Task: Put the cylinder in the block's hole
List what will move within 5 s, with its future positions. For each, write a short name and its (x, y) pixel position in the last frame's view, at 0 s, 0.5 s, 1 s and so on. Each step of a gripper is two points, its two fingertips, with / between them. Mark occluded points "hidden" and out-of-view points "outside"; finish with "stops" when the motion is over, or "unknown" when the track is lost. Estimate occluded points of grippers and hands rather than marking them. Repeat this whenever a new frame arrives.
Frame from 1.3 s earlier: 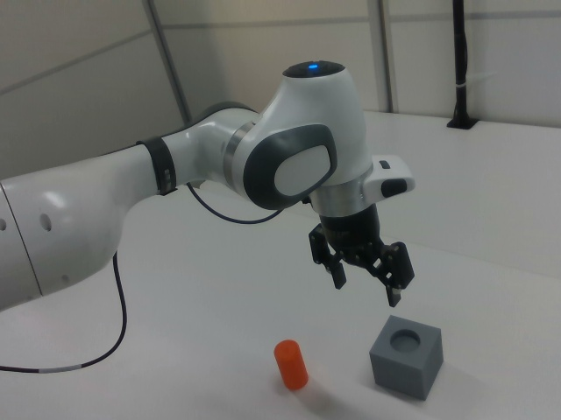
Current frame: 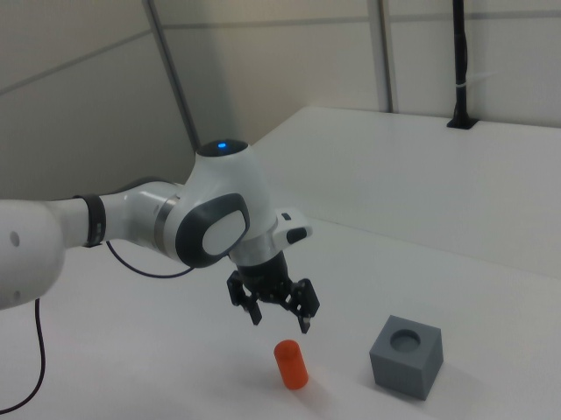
orange cylinder: (291, 365) (292, 362) (294, 359) (322, 345) (387, 318) (392, 326) (396, 334) (398, 339) stops
gripper: (306, 329)/(261, 322) (309, 353)/(266, 348) (299, 361)/(275, 360) (326, 324)/(302, 321) (395, 318)/(369, 312) (408, 326)/(382, 319) (415, 321)/(377, 312) (396, 290)/(345, 278) (402, 298)/(350, 284) (410, 304)/(358, 289) (419, 309)/(366, 292)

